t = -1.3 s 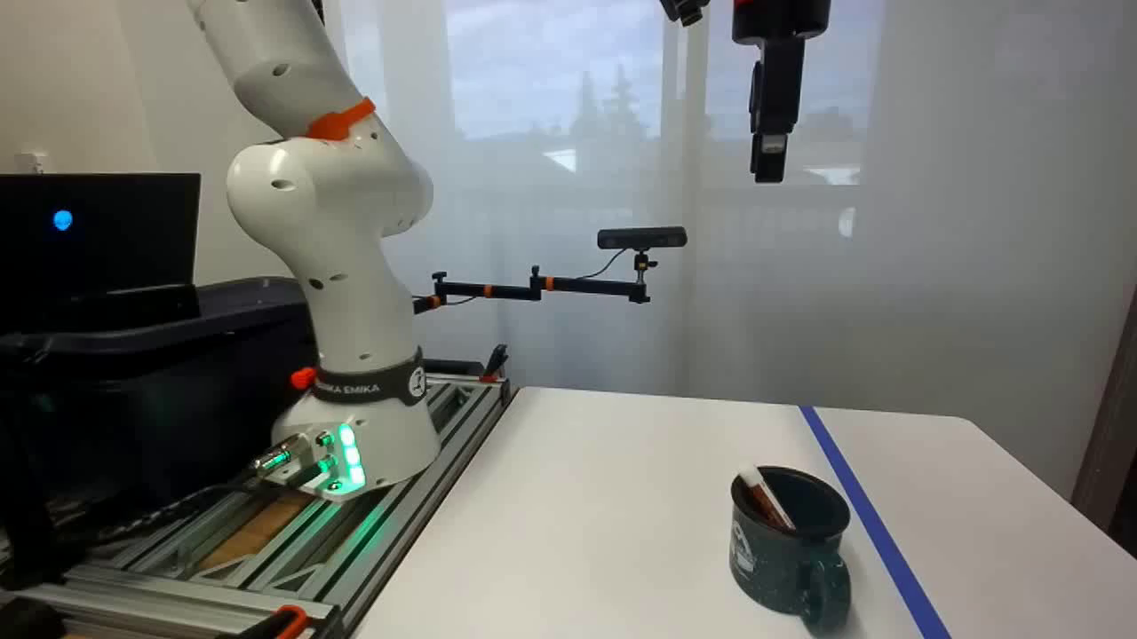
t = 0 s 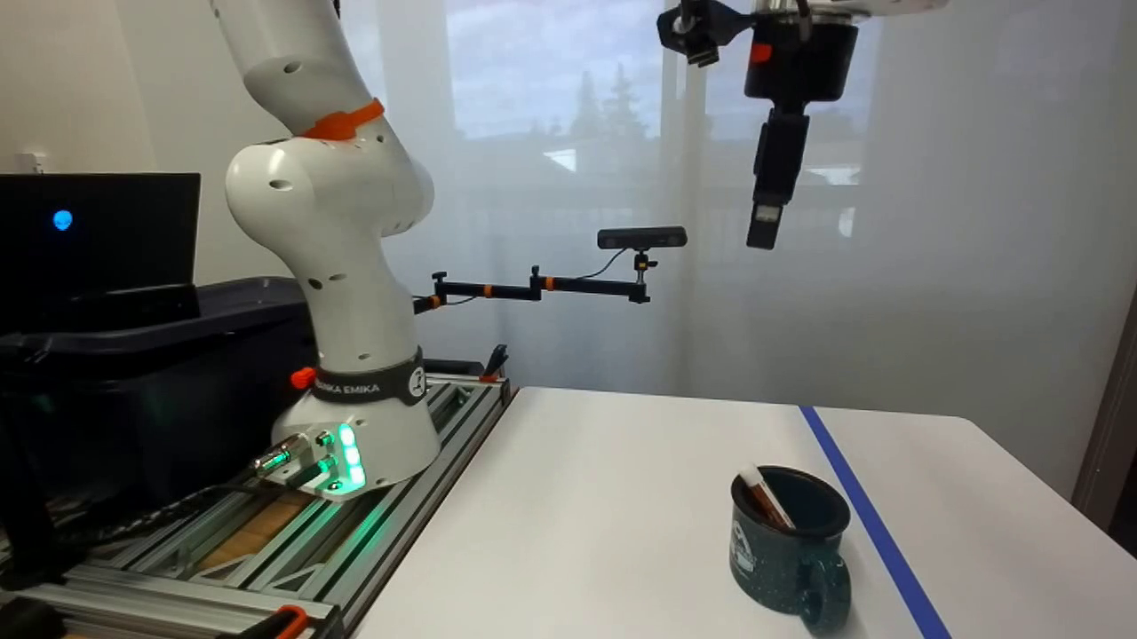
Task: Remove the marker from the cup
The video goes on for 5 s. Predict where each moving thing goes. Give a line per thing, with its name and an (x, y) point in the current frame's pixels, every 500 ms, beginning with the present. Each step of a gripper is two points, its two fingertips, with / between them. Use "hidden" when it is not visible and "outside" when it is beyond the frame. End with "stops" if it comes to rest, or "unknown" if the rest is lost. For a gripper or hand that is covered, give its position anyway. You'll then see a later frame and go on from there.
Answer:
brown and white marker: (782, 515) (782, 515) (782, 515) (782, 515) (782, 515) (782, 515) (782, 515) (780, 488) (755, 376) (765, 381) (780, 429)
gripper: (760, 248)/(761, 225) (757, 359)/(770, 318) (765, 426)/(780, 381) (781, 472)/(799, 425) (775, 491)/(794, 453) (768, 484)/(774, 473) (753, 496)/(763, 479) (751, 479)/(757, 469) (714, 336)/(718, 330) (751, 358)/(751, 351) (750, 425)/(749, 416)

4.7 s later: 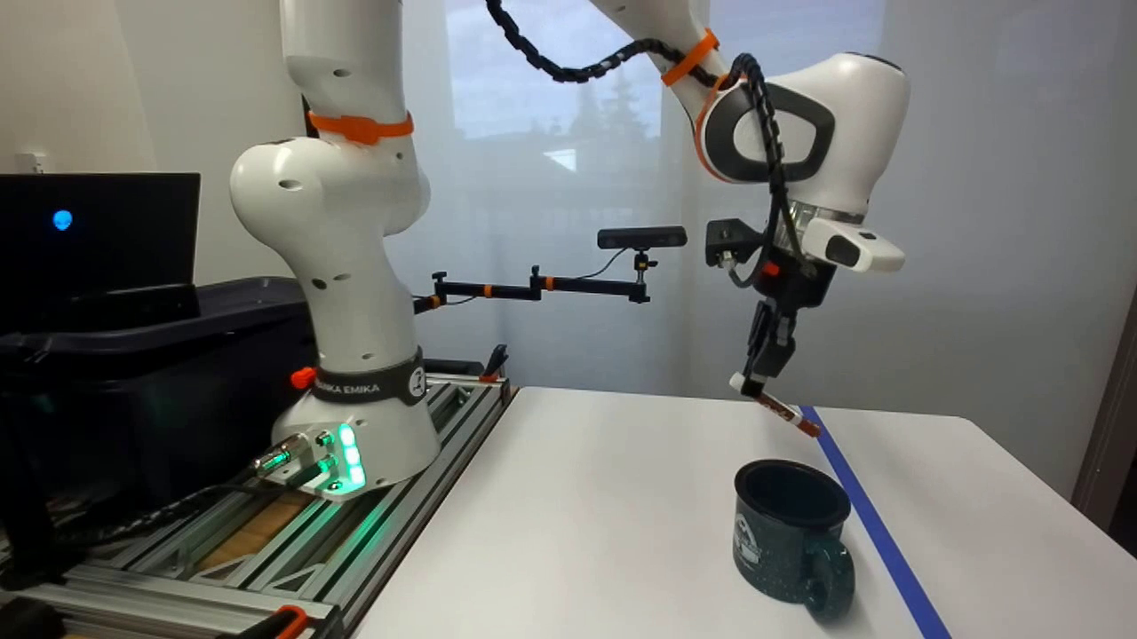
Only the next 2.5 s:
brown and white marker: (776, 406) (784, 449) (781, 476) (777, 484) stops
gripper: (750, 396)/(748, 388) (755, 443)/(753, 433) (754, 460)/(753, 450) (740, 456)/(736, 423) (741, 367)/(740, 337) (755, 331)/(754, 310)

